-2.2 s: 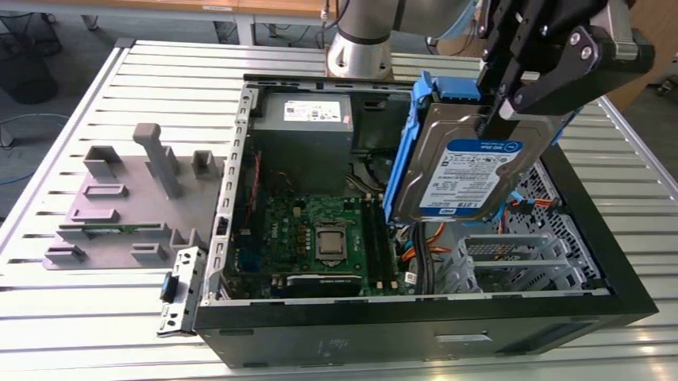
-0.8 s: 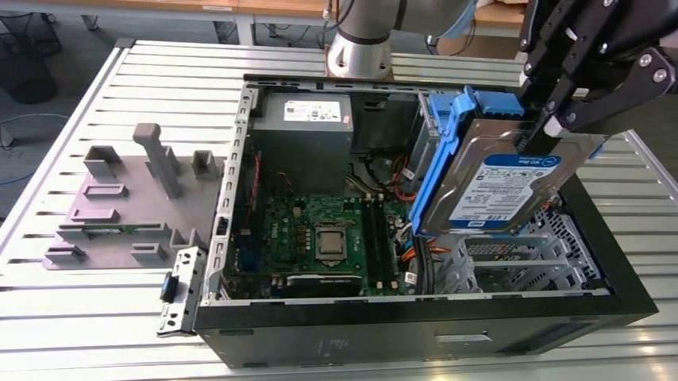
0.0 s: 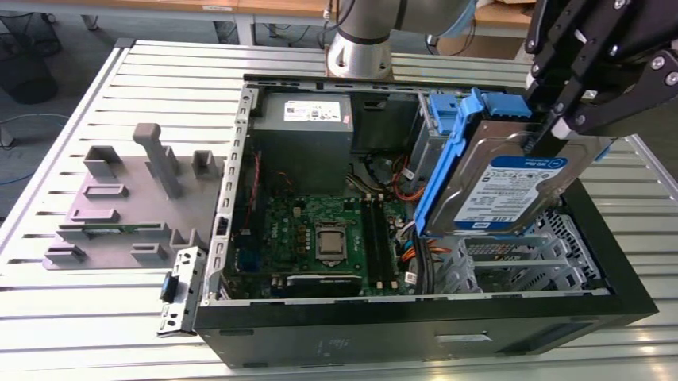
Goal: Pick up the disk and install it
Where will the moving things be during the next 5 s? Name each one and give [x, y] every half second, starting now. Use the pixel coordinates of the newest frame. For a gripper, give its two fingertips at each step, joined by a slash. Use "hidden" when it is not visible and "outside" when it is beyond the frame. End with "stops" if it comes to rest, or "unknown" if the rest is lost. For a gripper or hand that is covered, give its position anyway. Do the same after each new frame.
hard disk in blue caddy: [514, 167] [532, 171] [548, 173] [558, 175] [566, 177] [570, 179] [575, 181] [579, 182] [582, 184] [580, 188] [578, 192]
gripper: [521, 123]/[534, 148] [541, 126]/[554, 151] [562, 128]/[577, 153] [582, 129]/[598, 154] [582, 132]/[598, 156] [584, 134]/[600, 158] [586, 136]/[603, 161] [596, 138]/[613, 163] [598, 140]/[615, 165] [597, 145]/[613, 170] [596, 151]/[613, 175]

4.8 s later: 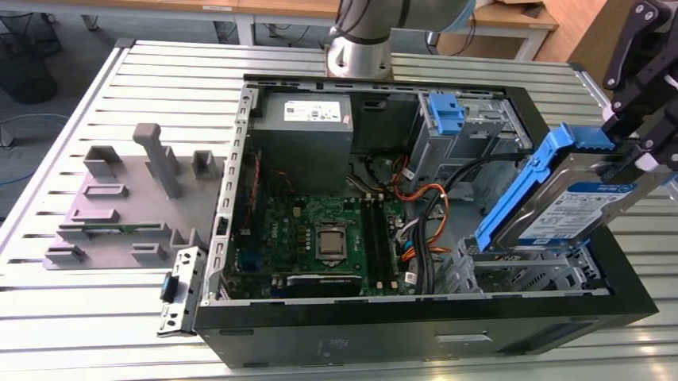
hard disk in blue caddy: [579, 190] [577, 194] [574, 198] [573, 196] [571, 195] [570, 195] stops
gripper: [596, 149]/[613, 173] [595, 154]/[611, 178] [590, 158]/[606, 182] [588, 158]/[603, 181] [586, 156]/[601, 179] [585, 156]/[600, 180] [584, 157]/[599, 180] stops

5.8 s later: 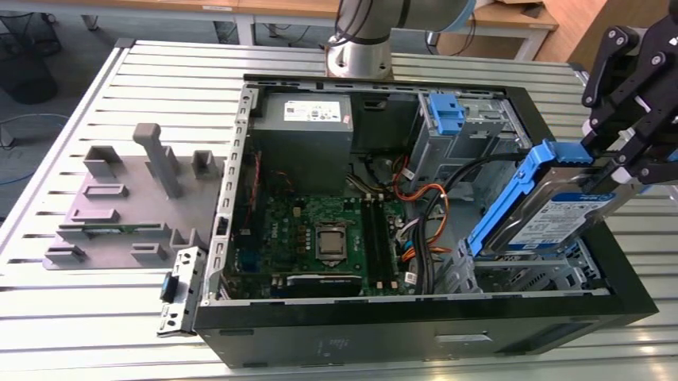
hard disk in blue caddy: [566, 199] [564, 201] [563, 202] [562, 204] [558, 208] [554, 212] [550, 217] [546, 221] [541, 225] [537, 230] [534, 233]
gripper: [579, 161]/[594, 185] [578, 162]/[593, 185] [578, 163]/[592, 186] [574, 167]/[588, 190] [569, 173]/[582, 196] [563, 180]/[576, 203] [558, 186]/[570, 209] [553, 192]/[565, 215] [548, 198]/[559, 220] [543, 204]/[554, 226] [538, 209]/[549, 231]

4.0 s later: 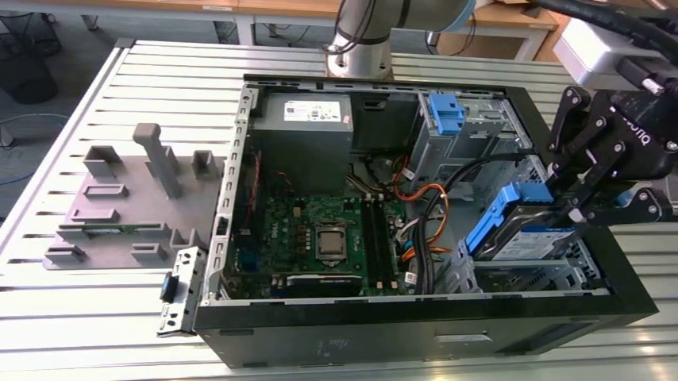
hard disk in blue caddy: [541, 225] [537, 230] [534, 233] [530, 237] [522, 244] [515, 251] [508, 259] stops
gripper: [548, 198]/[559, 220] [543, 204]/[554, 226] [538, 209]/[549, 231] [534, 214]/[544, 236] [532, 217]/[542, 238] [532, 217]/[542, 238] [531, 214]/[543, 241] [527, 217]/[539, 245] stops

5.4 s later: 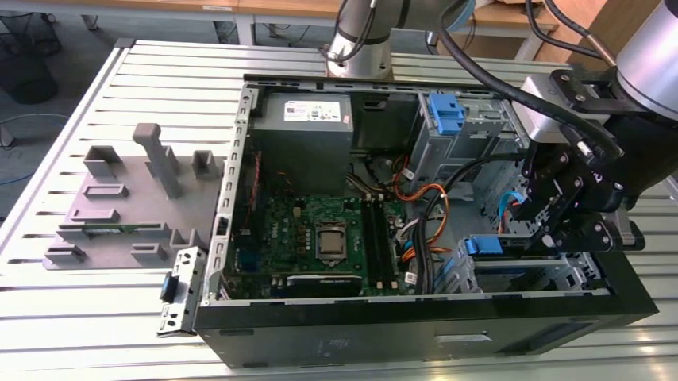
gripper: [525, 218]/[537, 246] [525, 218]/[537, 245] [526, 217]/[539, 244] [530, 213]/[542, 240] [532, 211]/[545, 238] [532, 209]/[545, 237] [533, 208]/[545, 236] [531, 204]/[543, 231] [527, 197]/[539, 223] stops

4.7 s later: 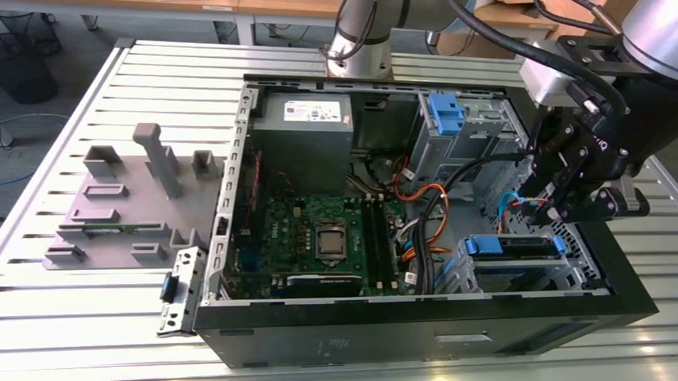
gripper: [530, 194]/[542, 220] [528, 198]/[540, 223] [527, 200]/[539, 225] [527, 200]/[538, 225] [528, 204]/[536, 222] [531, 210]/[533, 215] [531, 210]/[533, 215] [529, 213]/[532, 218] [527, 219]/[529, 224] [527, 223]/[529, 228] [524, 227]/[526, 232]

